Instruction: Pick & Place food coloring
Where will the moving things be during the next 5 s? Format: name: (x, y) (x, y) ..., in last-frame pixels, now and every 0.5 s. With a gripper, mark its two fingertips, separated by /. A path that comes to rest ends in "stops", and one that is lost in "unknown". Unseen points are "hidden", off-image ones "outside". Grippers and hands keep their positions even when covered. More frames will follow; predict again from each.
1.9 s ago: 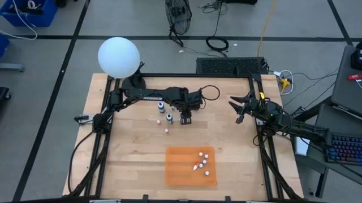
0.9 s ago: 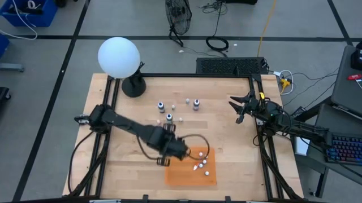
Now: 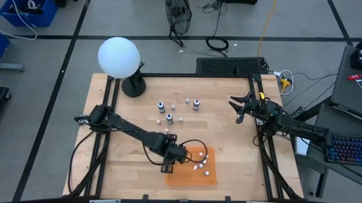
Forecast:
robot's left gripper: (175, 153)/(174, 159) (174, 148)/(173, 161) (178, 111)/(180, 123) (184, 86)/(187, 94) (187, 95)/(189, 104) (188, 97)/(190, 105) (187, 96)/(189, 105) (188, 98)/(189, 103) (188, 100)/(188, 101) (183, 102)/(183, 104) (186, 136)/(185, 138)

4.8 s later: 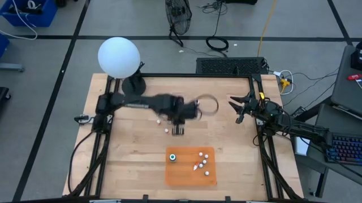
robot's left gripper: (183, 118)/(183, 120) (193, 150)/(193, 153) (192, 155)/(191, 157) (192, 153)/(191, 158) (194, 146)/(192, 152) (191, 97)/(193, 105) (198, 89)/(200, 99) (196, 97)/(198, 106) (197, 102)/(198, 111) (196, 100)/(197, 109) (196, 103)/(196, 107)

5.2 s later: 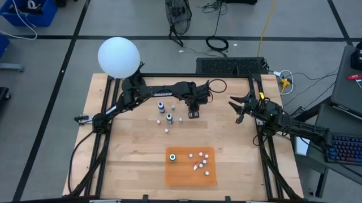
robot's left gripper: (196, 104)/(196, 108) (188, 111)/(188, 116) (185, 147)/(183, 152) (185, 155)/(184, 160) (184, 152)/(183, 158) (185, 149)/(183, 162) (185, 147)/(184, 159) (160, 105)/(165, 115) (157, 94)/(162, 103) (160, 98)/(164, 107) (159, 104)/(162, 111)

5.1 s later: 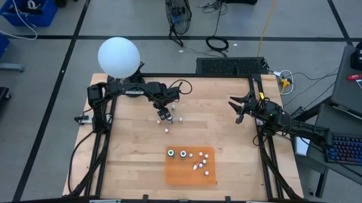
robot's left gripper: (159, 104)/(162, 112) (159, 104)/(162, 112) (160, 102)/(164, 109) (160, 100)/(163, 108) (159, 103)/(162, 110) (160, 102)/(163, 110) (160, 104)/(162, 108) (160, 99)/(162, 104) (169, 146)/(168, 153) (173, 160)/(172, 166) (169, 159)/(169, 165)

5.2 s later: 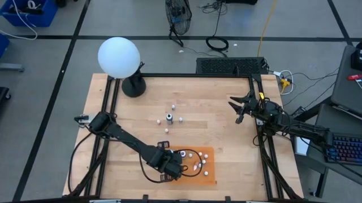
robot's left gripper: (169, 158)/(169, 164) (168, 151)/(169, 168) (167, 114)/(171, 126) (168, 104)/(171, 115) (168, 109)/(170, 119) (166, 113)/(169, 123) (166, 113)/(168, 123) (168, 111)/(171, 122) (169, 112)/(171, 121) (169, 114)/(169, 119) (174, 131)/(174, 138)

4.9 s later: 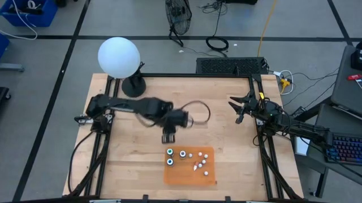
robot's left gripper: (173, 123)/(173, 129) (184, 162)/(181, 168) (181, 158)/(180, 163) (179, 156)/(178, 166) (182, 147)/(179, 163) (175, 134)/(170, 150) (164, 117)/(164, 131) (155, 109)/(160, 120) (153, 111)/(158, 122) (158, 113)/(161, 125) (157, 114)/(159, 126)

